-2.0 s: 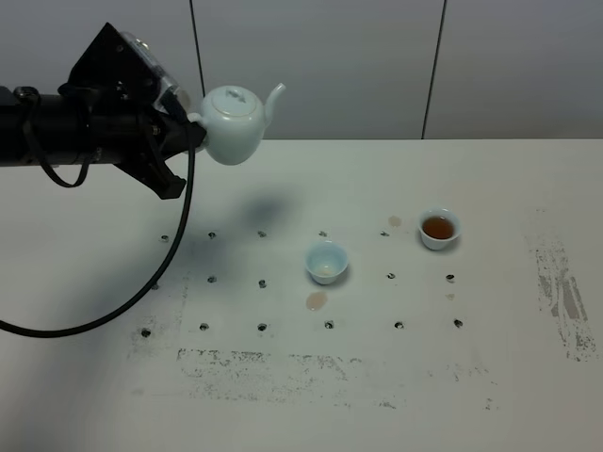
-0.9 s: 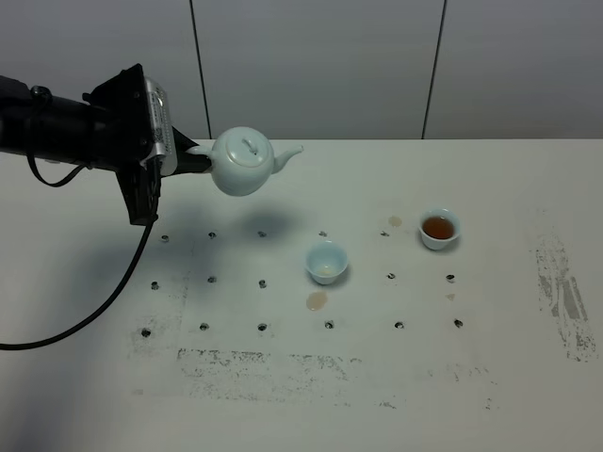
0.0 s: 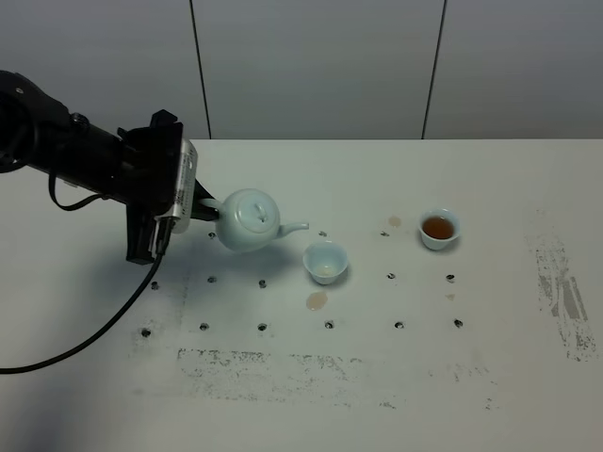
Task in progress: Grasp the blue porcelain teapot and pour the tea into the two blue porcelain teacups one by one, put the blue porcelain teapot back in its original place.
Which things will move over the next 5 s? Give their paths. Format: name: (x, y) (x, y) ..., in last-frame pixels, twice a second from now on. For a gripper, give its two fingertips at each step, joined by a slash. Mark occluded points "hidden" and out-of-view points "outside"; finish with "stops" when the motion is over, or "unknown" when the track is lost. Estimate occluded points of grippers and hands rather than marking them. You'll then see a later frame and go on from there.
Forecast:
pale blue porcelain teapot: (249, 220) (263, 227) (269, 229) (276, 227) (275, 226) (278, 217) (278, 218) (278, 220) (277, 218) (281, 217) (286, 217)
black robot gripper: (217, 205)/(218, 215) (236, 212)/(237, 221) (245, 214)/(245, 223) (253, 211)/(253, 221) (253, 211)/(253, 220) (257, 202)/(257, 212) (258, 202)/(258, 212) (258, 202)/(258, 211) (259, 199)/(259, 208) (263, 199)/(263, 208) (265, 200)/(265, 209)

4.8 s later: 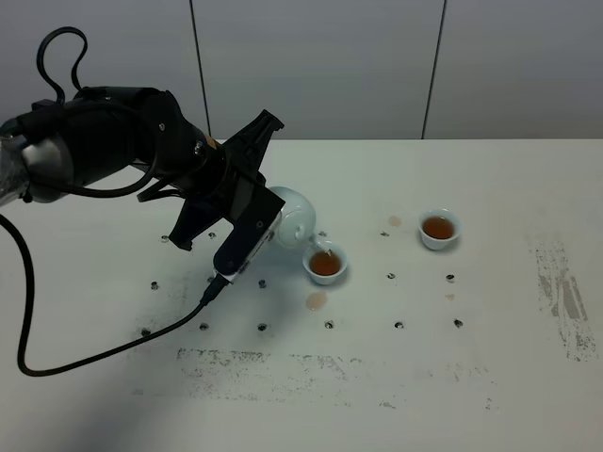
pale blue porcelain teapot: (286, 217) (285, 217) (290, 198) (299, 164) (308, 130) (345, 177) (381, 193) (381, 214) (369, 244) (349, 302) (348, 317)
black robot gripper: (267, 199)/(267, 208) (263, 202)/(263, 211) (264, 188)/(265, 197) (269, 161)/(272, 169) (274, 134)/(279, 141) (310, 183)/(315, 190) (343, 201)/(350, 209) (344, 227)/(352, 235) (334, 261)/(343, 268) (315, 313)/(324, 322) (316, 328)/(324, 336)

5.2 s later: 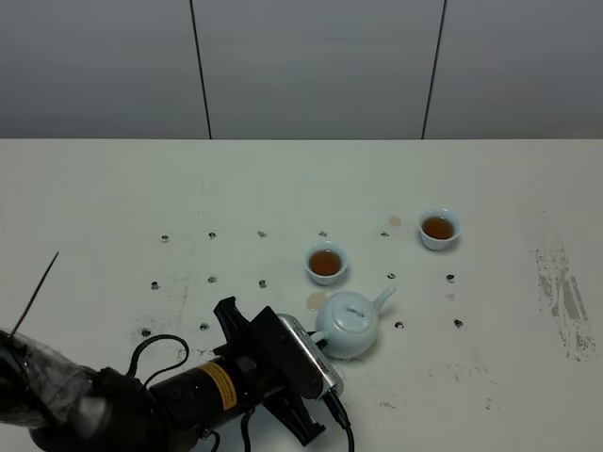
pale blue porcelain teapot: (348, 324) (353, 294) (367, 247) (298, 244) (247, 291) (249, 301) (254, 307) (257, 310) (260, 312) (257, 312) (252, 313)
black robot gripper: (317, 334)/(325, 343) (321, 307)/(330, 316) (334, 263)/(343, 270) (265, 264)/(276, 271) (217, 309)/(228, 316) (220, 318)/(231, 326) (226, 322)/(236, 331) (230, 324)/(240, 333) (233, 327)/(242, 335) (231, 324)/(246, 337) (225, 318)/(248, 338)

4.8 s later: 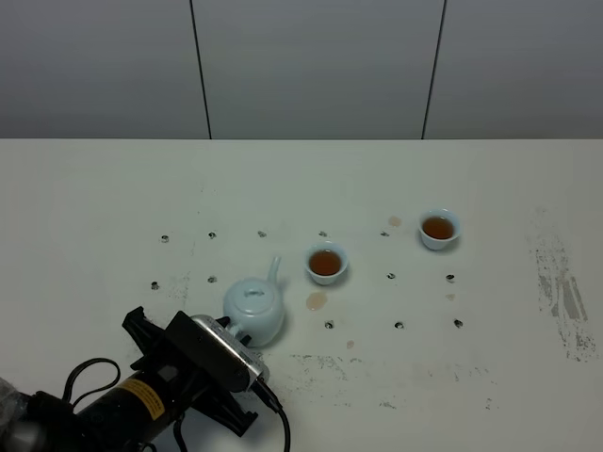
black robot gripper: (227, 319)/(250, 339) (221, 316)/(246, 336) (215, 314)/(243, 333) (192, 277)/(208, 305) (79, 233)/(103, 260) outside outside outside outside outside outside

